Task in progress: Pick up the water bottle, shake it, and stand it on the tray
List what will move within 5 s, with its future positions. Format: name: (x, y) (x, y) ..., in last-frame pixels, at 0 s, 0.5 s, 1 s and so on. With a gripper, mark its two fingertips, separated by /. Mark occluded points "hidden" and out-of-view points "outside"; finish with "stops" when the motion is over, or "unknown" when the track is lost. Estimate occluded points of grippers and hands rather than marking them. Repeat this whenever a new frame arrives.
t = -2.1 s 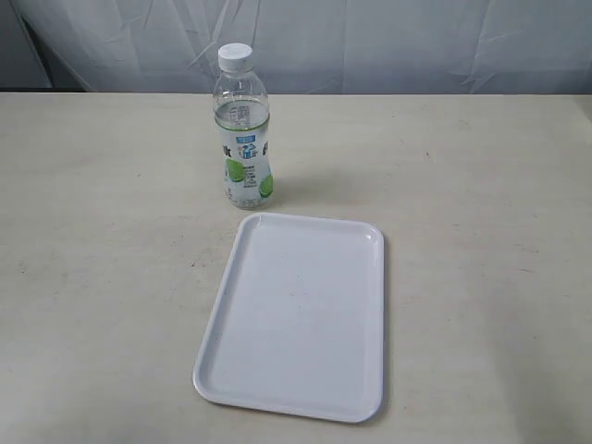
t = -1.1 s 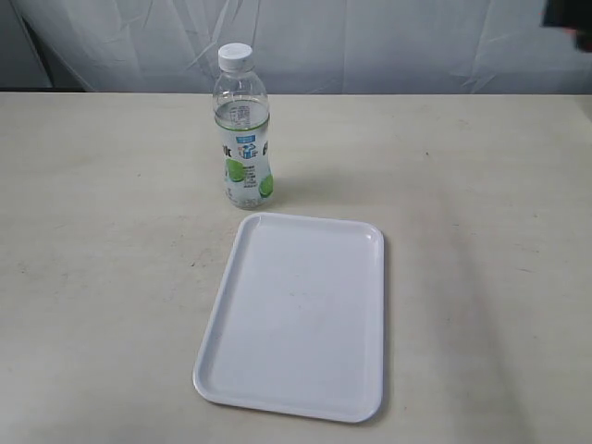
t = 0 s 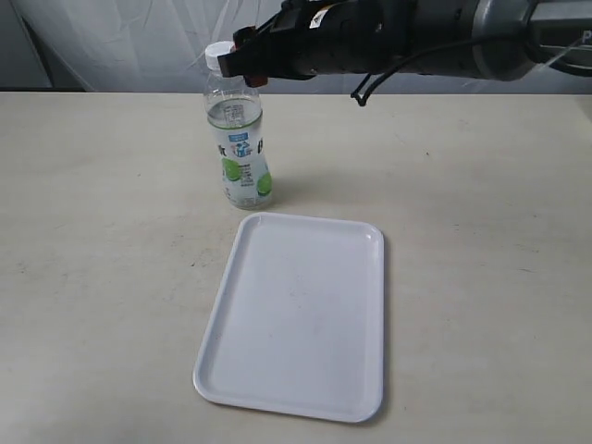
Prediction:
clear water bottle with lime label: (237, 131) (235, 131) (234, 131) (231, 131) (227, 134) (225, 135) (221, 136) (216, 137) (212, 122) (227, 109) (271, 117)
black gripper with orange fingers: (252, 80)/(248, 37) (232, 88)/(245, 57) (213, 97)/(241, 77) (196, 105)/(238, 93) (191, 111)/(234, 97) (189, 111)/(232, 97) (187, 109)/(230, 95) (184, 108)/(226, 95) (178, 90)/(222, 75) (192, 73)/(239, 57) (238, 74)/(289, 60)

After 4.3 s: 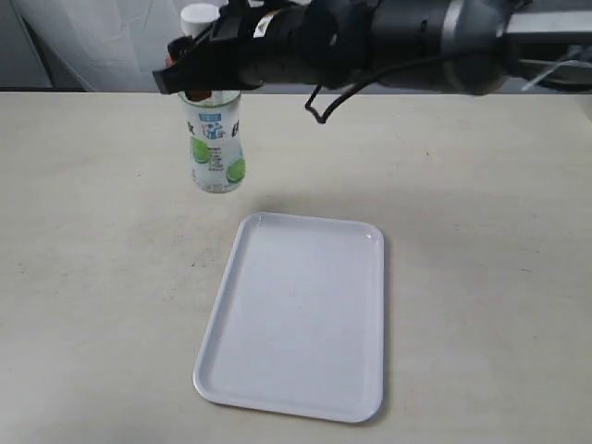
clear water bottle with lime label: (210, 105) (254, 114) (298, 123) (340, 223) (325, 164) (265, 205) (267, 212) (286, 198) (302, 188) (314, 183) (327, 178)
black gripper with orange fingers: (174, 72)/(218, 55) (219, 74)/(269, 59) (265, 75)/(319, 63) (298, 183)/(353, 159) (292, 126)/(350, 102) (256, 160)/(304, 134) (256, 154)/(297, 128) (271, 133)/(313, 107) (287, 119)/(329, 92) (301, 115)/(343, 90) (314, 111)/(356, 88)

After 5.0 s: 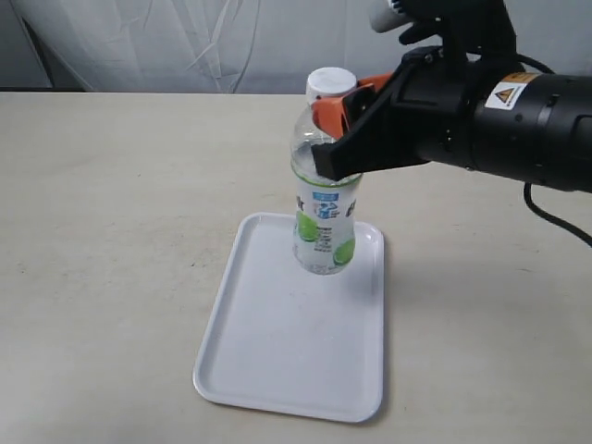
clear water bottle with lime label: (327, 178) (315, 199) (303, 220) (302, 225) stops
black gripper with orange fingers: (314, 111)/(356, 88) (300, 135)/(340, 113) (286, 160)/(323, 137) (281, 163)/(323, 138) (279, 160)/(327, 132) (308, 109)/(345, 84) (433, 80)/(451, 64) (530, 86)/(539, 70) outside outside outside

